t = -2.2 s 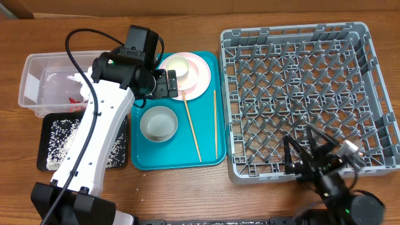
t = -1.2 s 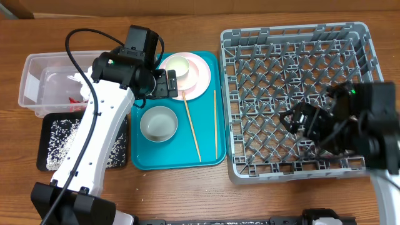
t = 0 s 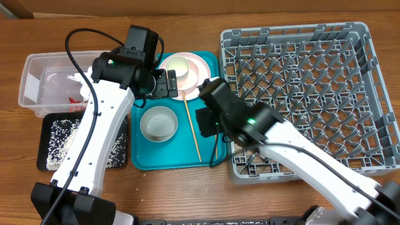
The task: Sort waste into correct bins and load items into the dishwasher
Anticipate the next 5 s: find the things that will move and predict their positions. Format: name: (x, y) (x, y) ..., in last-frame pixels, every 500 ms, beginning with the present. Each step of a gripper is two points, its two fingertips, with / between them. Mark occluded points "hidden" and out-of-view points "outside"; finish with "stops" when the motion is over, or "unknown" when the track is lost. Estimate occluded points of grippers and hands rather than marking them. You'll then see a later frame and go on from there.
wooden chopstick: (192, 126) (192, 126) (192, 126) (192, 126) (199, 122) (222, 108) (246, 104) (259, 107) (258, 115) stops
robot's left gripper: (138, 93)/(172, 88) (120, 88)/(153, 82) (71, 101)/(101, 82) stops
robot's right gripper: (198, 119)/(212, 115) (188, 119)/(200, 115) (186, 122)/(197, 118) (188, 124)/(194, 122) (191, 124)/(192, 124) (231, 95)/(231, 95) (257, 93)/(257, 93) (257, 93)/(260, 93) (247, 96)/(252, 95) (228, 96)/(233, 96) (199, 108)/(204, 108)

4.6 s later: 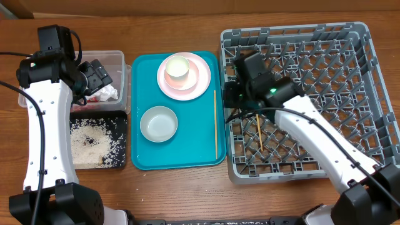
wooden chopstick: (216, 124) (216, 124) (216, 124) (216, 124) (216, 124) (216, 124) (216, 124) (212, 124) (209, 124) (209, 119) (242, 112)
robot's right gripper: (224, 96)/(229, 96) (198, 109)/(203, 109) (187, 117)/(217, 114) (196, 115)/(211, 114) (201, 119)/(214, 118) (200, 119)/(218, 118) (203, 119)/(219, 120) (203, 122)/(214, 123) (207, 122)/(210, 122) (210, 118)/(210, 118) (243, 98)/(243, 98)

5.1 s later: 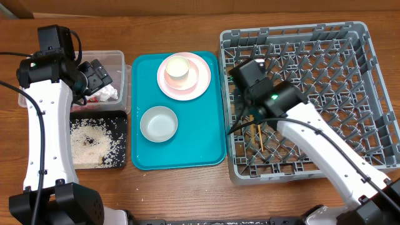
wooden chopstick: (251, 111) (259, 107) (258, 112) (251, 119) stops
grey bowl: (159, 124) (159, 124) (159, 124) (159, 124) (159, 124) (159, 124) (159, 124) (163, 126) (174, 128) stops
robot's right gripper: (251, 99)/(252, 99) (264, 100)/(264, 99) (263, 102)/(264, 102) (250, 103)/(257, 103) (182, 109)/(190, 106) (147, 138)/(156, 129) (148, 151)/(158, 137) (156, 151)/(163, 141) (172, 150)/(178, 142) (170, 149)/(178, 139) (164, 150)/(171, 141)

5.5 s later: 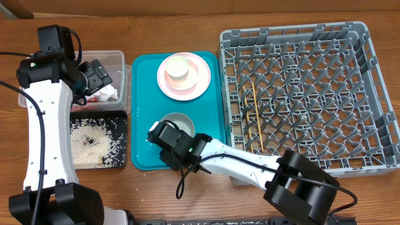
grey bowl: (176, 130) (176, 132) (173, 131) (204, 127) (250, 125) (249, 133) (247, 142) (250, 148) stops
robot's right gripper: (168, 153)/(173, 146) (169, 149)/(170, 148) (160, 141)/(160, 141) (198, 126)/(198, 126) (250, 120)/(250, 120) (247, 123)/(247, 123) (245, 135)/(245, 135) (250, 139)/(250, 139) (261, 138)/(262, 139) (268, 135)/(274, 140) (257, 121)/(264, 124)

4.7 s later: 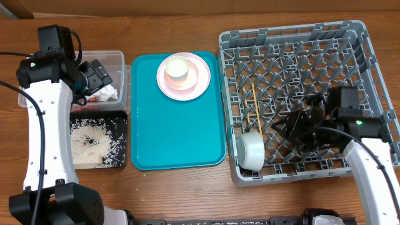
robot's right gripper: (272, 128)/(279, 133) (239, 124)/(247, 125) (216, 134)/(224, 131) (191, 97)/(203, 92) (170, 111)/(179, 105) (170, 109)/(178, 102) (173, 113)/(180, 105) (174, 114)/(182, 106) (171, 109)/(177, 101) (179, 100)/(184, 93) (180, 104)/(185, 98)

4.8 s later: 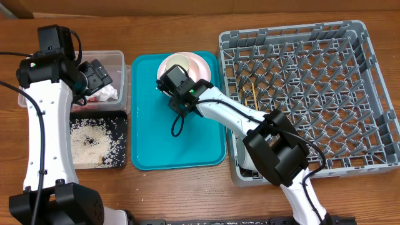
pink plate: (184, 76) (184, 77) (184, 91) (180, 109) (178, 114) (177, 116) stops
small pink dish: (182, 72) (183, 75) (182, 88) (177, 107) (176, 112) hidden hidden hidden hidden hidden hidden
cream cup: (178, 66) (178, 68) (177, 83) (172, 102) (173, 107) hidden hidden hidden hidden hidden hidden
robot's right gripper: (180, 103)/(185, 96) (180, 107)/(184, 101) (172, 124)/(175, 117) (165, 146)/(169, 139) (156, 135)/(161, 127) (150, 124)/(156, 116) (158, 117)/(162, 112) (157, 117)/(161, 112) (159, 113)/(163, 108) (161, 116)/(165, 111) (163, 117)/(167, 113)

